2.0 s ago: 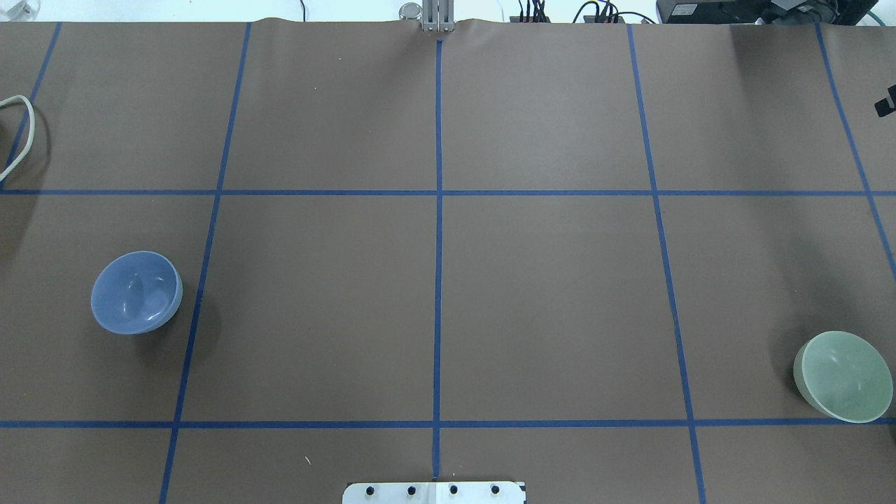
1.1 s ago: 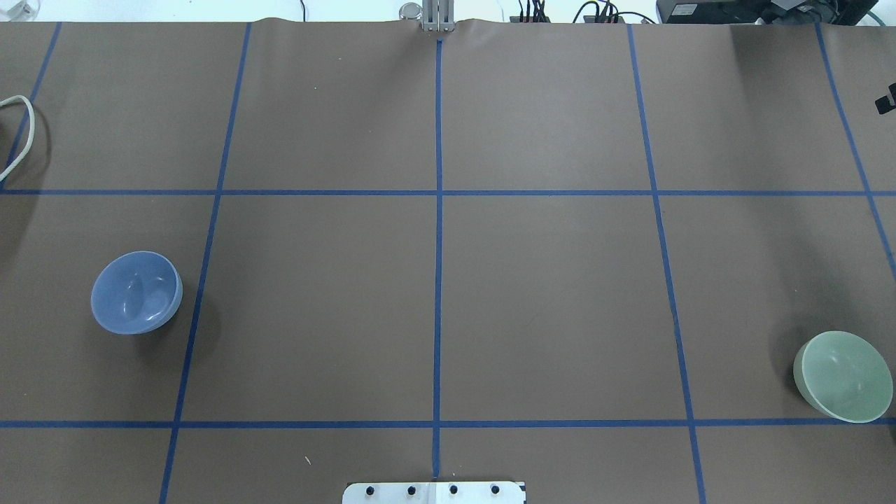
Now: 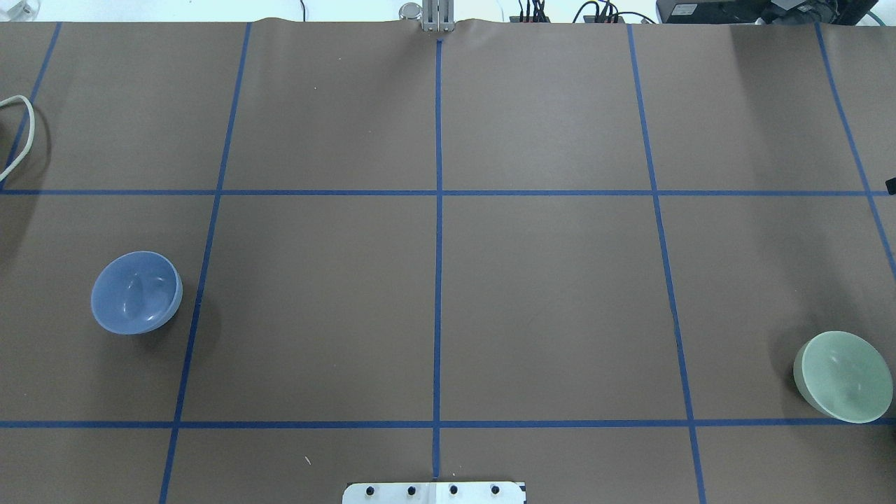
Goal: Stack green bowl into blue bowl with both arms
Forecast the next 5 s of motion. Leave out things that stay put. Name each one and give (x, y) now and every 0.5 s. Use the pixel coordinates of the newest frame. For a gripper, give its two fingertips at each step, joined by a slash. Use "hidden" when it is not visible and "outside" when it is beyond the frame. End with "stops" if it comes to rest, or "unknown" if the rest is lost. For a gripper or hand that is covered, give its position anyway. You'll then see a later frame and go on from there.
blue bowl: (137, 293) (137, 293) (137, 293) (137, 293) (137, 293) (137, 293) (147, 284) (183, 259) (260, 204) (350, 189) (391, 192)
robot's left gripper: outside (1, 171)/(49, 177) (41, 216)/(87, 222) (77, 252)/(122, 258) (92, 269)/(133, 275) (104, 274)/(129, 278) (119, 276)/(121, 276) (151, 256)/(153, 256) (243, 194)/(245, 194) (317, 191)/(319, 191) (355, 199)/(357, 199)
robot's right gripper: (883, 214)/outside (860, 241)/outside (861, 274)/outside (866, 296)/outside (867, 299)/outside (865, 298)/outside (864, 296)/outside (863, 299)/outside (854, 307)/outside (864, 328)/outside (865, 340)/outside

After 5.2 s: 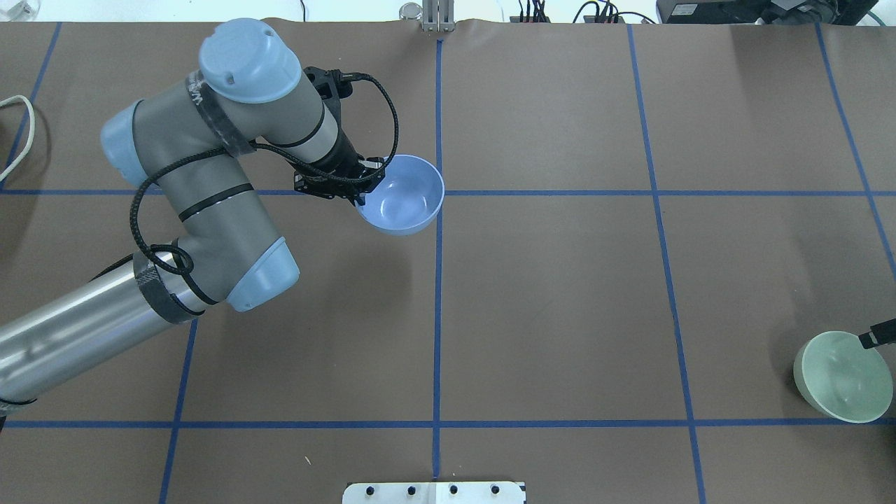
blue bowl: (400, 195) (422, 224) (429, 236) (434, 243) stops
green bowl: (843, 377) (843, 377) (843, 377) (843, 377) (843, 377) (843, 377) (843, 377) (843, 377) (838, 370) (826, 355) (787, 291)
robot's left gripper: (363, 207)/(366, 207) (381, 231)/(384, 231) (390, 243)/(392, 243) (396, 245)/(398, 245) (378, 243)/(415, 240) (354, 216)/(405, 210) (323, 188)/(374, 180) (223, 149)/(273, 145) (133, 147)/(183, 150) (61, 167)/(109, 174) (3, 175)/(50, 184)
robot's right gripper: (862, 343)/outside (850, 348)/(895, 342) (848, 349)/(893, 342) (848, 349)/(893, 343) (849, 350)/(893, 344) (852, 357)/outside (853, 365)/outside (850, 367)/(888, 361) (859, 366)/(866, 365) (852, 357)/(854, 357) (811, 292)/(814, 292)

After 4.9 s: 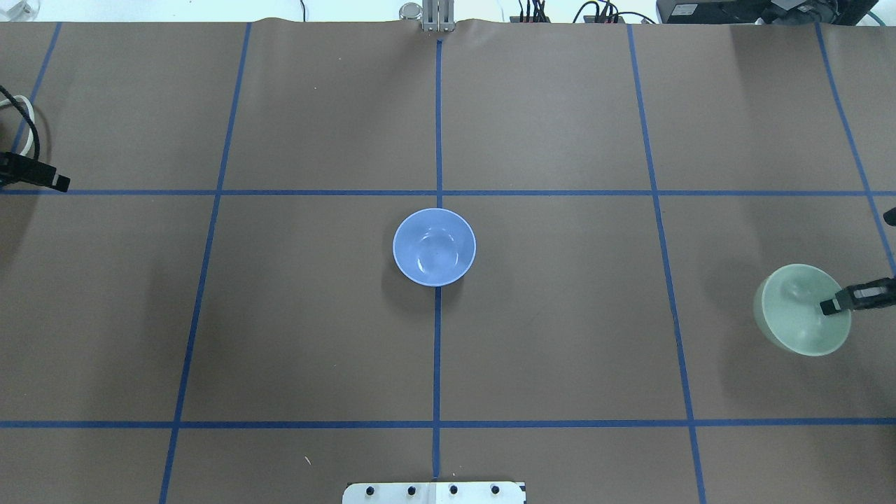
green bowl: (802, 309) (719, 225) (609, 174) (541, 188) (489, 205) (460, 206) (443, 215) (433, 228) stops
robot's left gripper: (15, 177)/(63, 185) outside outside outside stops
robot's right gripper: (824, 310)/(826, 310) (732, 218)/(735, 218) (637, 184)/(640, 184) (574, 201)/(577, 201) (523, 215)/(526, 215) (494, 214)/(497, 215) (478, 219)/(480, 220) (469, 234)/(472, 235) (465, 240)/(468, 240) stops

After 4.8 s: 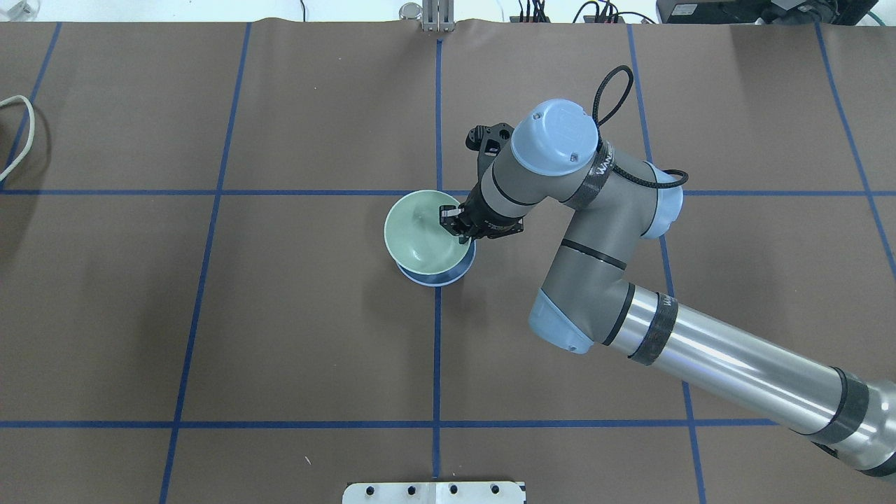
robot's right gripper: (462, 239)/(465, 239) (461, 238)/(464, 238) (460, 238)/(463, 238) (454, 237)/(470, 238) (444, 228)/(481, 231) (473, 163)/(524, 170) (600, 83)/(650, 88) (746, 64)/(795, 65) (863, 100)/outside (882, 115)/outside (883, 110)/outside

